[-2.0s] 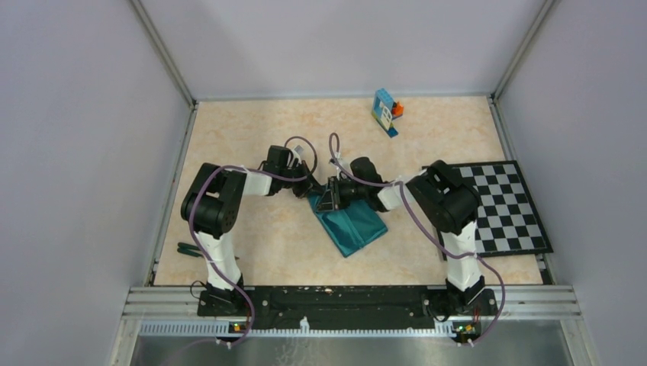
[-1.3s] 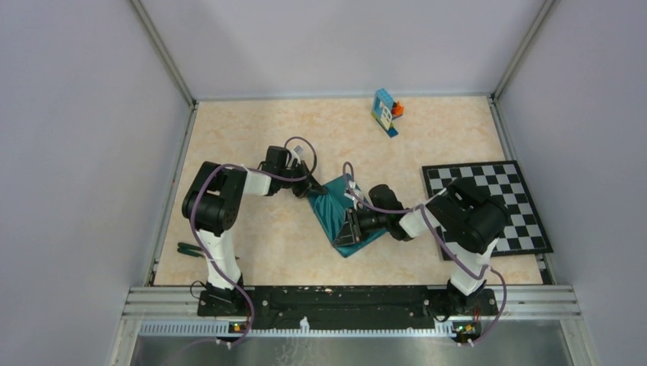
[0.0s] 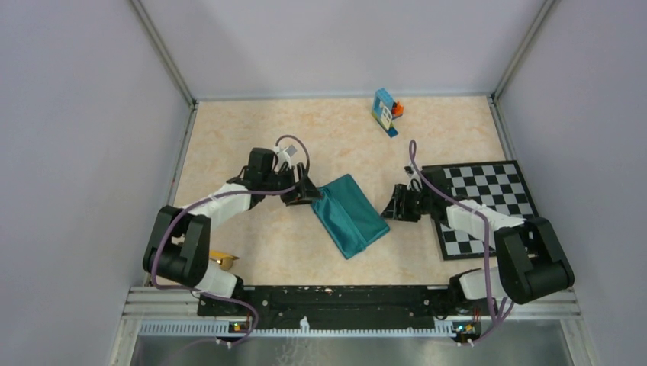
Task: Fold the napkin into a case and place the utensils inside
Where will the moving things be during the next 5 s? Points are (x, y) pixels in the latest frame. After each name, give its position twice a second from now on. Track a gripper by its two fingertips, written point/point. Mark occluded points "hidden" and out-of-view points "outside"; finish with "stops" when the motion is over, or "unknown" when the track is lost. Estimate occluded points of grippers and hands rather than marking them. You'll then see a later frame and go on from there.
robot's left gripper: (312, 201)/(323, 196) (311, 212)/(314, 210) (303, 185)/(312, 180) (330, 219)/(351, 221) (356, 235)/(368, 239) (356, 240)/(364, 243) (357, 240)/(357, 240) (357, 239)/(357, 239) (359, 239)/(359, 239) stops
robot's right gripper: (382, 216)/(391, 217) (380, 224)/(385, 224) (359, 237)/(367, 238) (391, 202)/(404, 206) (394, 206)/(406, 210) (392, 208)/(403, 212) (385, 208)/(396, 212) (367, 205)/(375, 212) (365, 202)/(369, 207) (366, 200)/(369, 203) (365, 200)/(368, 202)

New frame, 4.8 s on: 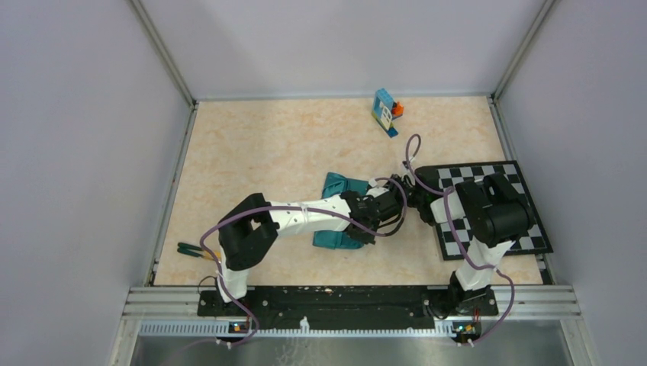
robot's left gripper: (362, 240)/(362, 240) (368, 241)/(369, 241) (362, 225)/(368, 226) (338, 203)/(338, 203) (338, 205)/(338, 205) (337, 206)/(337, 206) (322, 211)/(325, 210) (328, 212)/(328, 212) (324, 215)/(326, 214) (314, 219)/(319, 217) (328, 189)/(330, 188)
robot's right gripper: (366, 200)/(369, 203) (367, 200)/(367, 200) (368, 200)/(368, 200) (367, 199)/(367, 199) (356, 194)/(356, 194) (339, 194)/(339, 194) (338, 196)/(338, 196) (328, 201)/(328, 201) (326, 204)/(326, 204) (319, 201)/(327, 200) (335, 211)/(335, 211)

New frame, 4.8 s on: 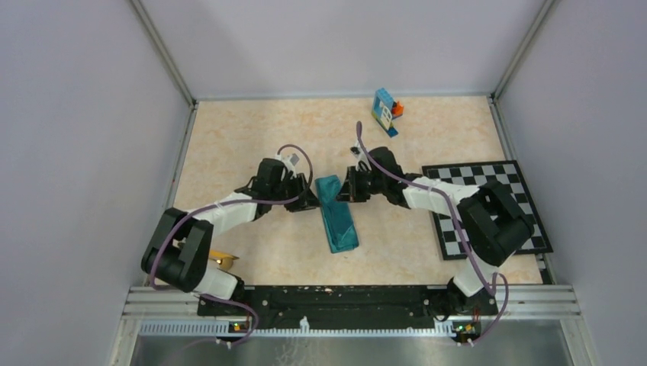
robot's left gripper: (316, 206)/(322, 204) (336, 185)/(336, 185) (334, 183)/(336, 182) (311, 157)/(327, 156) (291, 207)/(308, 204) (277, 205)/(295, 201) (277, 212)/(295, 208) stops
robot's right gripper: (334, 200)/(334, 200) (332, 220)/(332, 220) (332, 242)/(332, 242) (337, 237)/(337, 237) (347, 238)/(355, 234) (328, 205)/(340, 196) (324, 201)/(328, 197) stops

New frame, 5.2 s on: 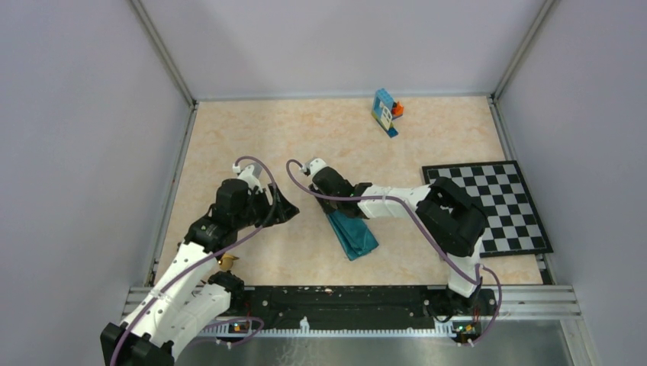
robot's left gripper: (280, 214)/(297, 209) (283, 214)/(301, 210) (297, 220)/(314, 215) (308, 206)/(323, 205) (328, 196)/(334, 197) (324, 198)/(330, 200) (324, 197)/(330, 199) (326, 195)/(326, 196) stops
robot's right gripper: (323, 201)/(326, 199) (324, 200)/(324, 200) (330, 195)/(330, 195) (332, 196)/(332, 196) (335, 192)/(335, 192) (335, 193)/(335, 193) (335, 194)/(335, 194) (336, 195)/(336, 195) (333, 196)/(333, 196) (332, 200)/(332, 200) (333, 207)/(333, 207)

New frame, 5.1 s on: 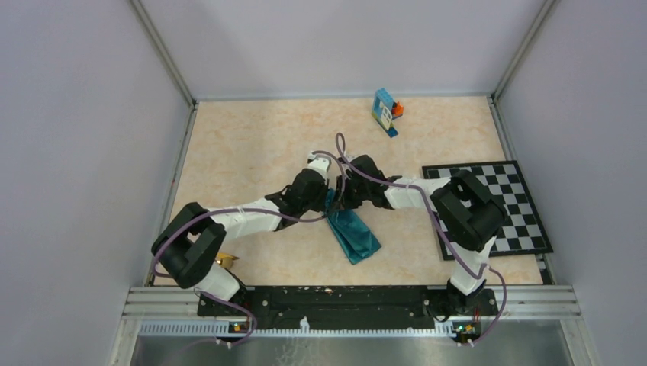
robot's left gripper: (325, 197)/(325, 197) (323, 201)/(323, 201) (319, 202)/(319, 202) (318, 203)/(318, 203) (318, 203)/(318, 203) (317, 204)/(317, 204) (315, 206)/(315, 206) (313, 205)/(314, 205) (302, 200)/(309, 200) (308, 205)/(311, 204) (303, 207)/(310, 206)
robot's right gripper: (330, 208)/(330, 208) (320, 205)/(320, 205) (326, 211)/(328, 211) (327, 203)/(327, 203) (321, 206)/(321, 206) (313, 209)/(313, 209) (316, 206)/(316, 206) (313, 207)/(313, 207) (320, 204)/(320, 204) (316, 198)/(316, 198) (322, 198)/(322, 198)

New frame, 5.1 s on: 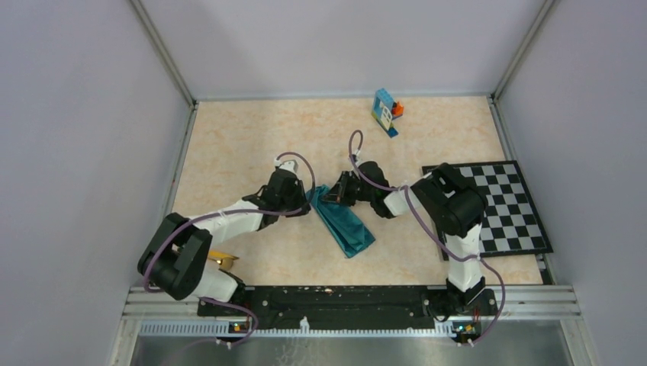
robot's left gripper: (304, 208)/(309, 207) (312, 204)/(316, 203) (312, 205)/(315, 205) (301, 214)/(310, 213) (327, 205)/(330, 204) (321, 209)/(329, 209) (313, 230)/(327, 226) (319, 231)/(327, 227) (324, 225)/(328, 223) stops
robot's right gripper: (322, 198)/(322, 198) (314, 193)/(314, 193) (317, 200)/(317, 200) (324, 198)/(326, 198) (350, 216)/(350, 216) (348, 226)/(353, 222) (346, 228)/(356, 218) (348, 234)/(355, 226) (347, 229)/(348, 227) (344, 227)/(344, 227) (337, 234)/(337, 234)

